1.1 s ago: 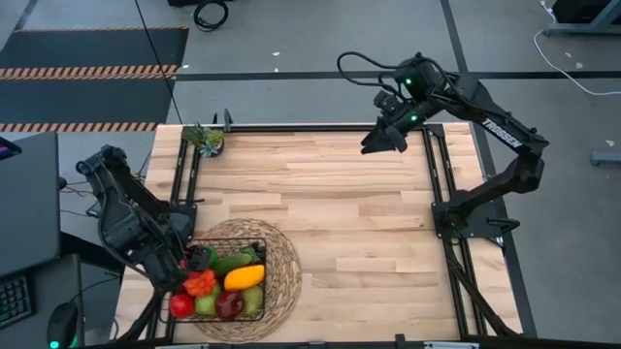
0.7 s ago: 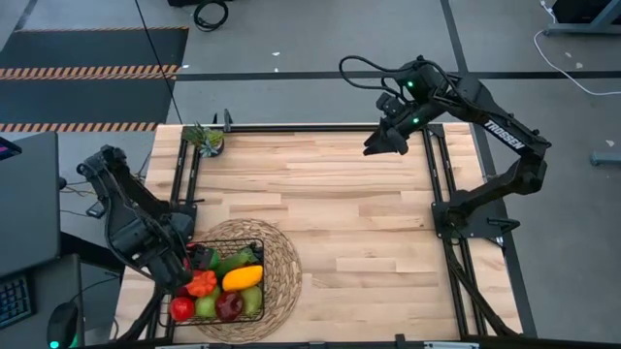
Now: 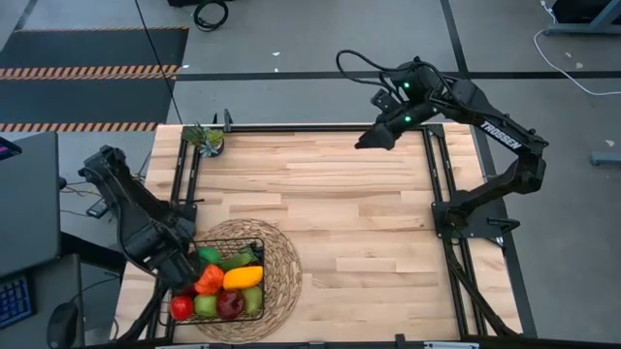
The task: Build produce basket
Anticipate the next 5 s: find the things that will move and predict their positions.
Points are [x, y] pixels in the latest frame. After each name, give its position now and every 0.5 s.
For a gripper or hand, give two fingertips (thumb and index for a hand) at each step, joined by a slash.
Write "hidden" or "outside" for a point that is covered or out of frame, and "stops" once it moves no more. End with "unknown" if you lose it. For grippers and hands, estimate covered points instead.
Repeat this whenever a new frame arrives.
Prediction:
robot's left gripper: [169, 256]/[188, 265] [177, 250]/[199, 266] [193, 237]/[215, 253] [234, 203]/[257, 216] [240, 216]/[260, 233] [238, 226]/[259, 243] [276, 202]/[294, 218] [321, 175]/[323, 176] [289, 177]/[289, 177] [238, 171]/[238, 171] [234, 192]/[234, 192]
robot's right gripper: [356, 148]/[359, 143] [348, 148]/[353, 142] [350, 153]/[356, 146] [355, 184]/[361, 175] [361, 196]/[365, 186] [364, 186]/[370, 176] [372, 172]/[379, 162] [410, 173]/[415, 165] [416, 165]/[416, 165] [414, 160]/[414, 160] [395, 191]/[395, 191]

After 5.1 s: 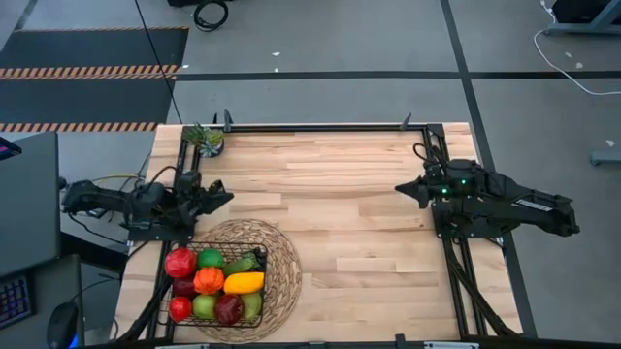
human hand: outside outside outside outside outside outside outside outside outside [17, 335]/[45, 330] [45, 314]/[68, 311]
robot's left gripper: [234, 196]/[234, 196] [245, 194]/[245, 194] [247, 194]/[247, 195] [247, 194]/[247, 195] [247, 195]/[247, 195] [247, 194]/[247, 196] [247, 194]/[247, 196] [247, 194]/[247, 196] [247, 194]/[247, 196] [247, 194]/[247, 196] [247, 200]/[247, 201]
robot's right gripper: [395, 189]/[395, 189] [385, 187]/[385, 187] [382, 187]/[382, 187] [381, 193]/[381, 193] stops

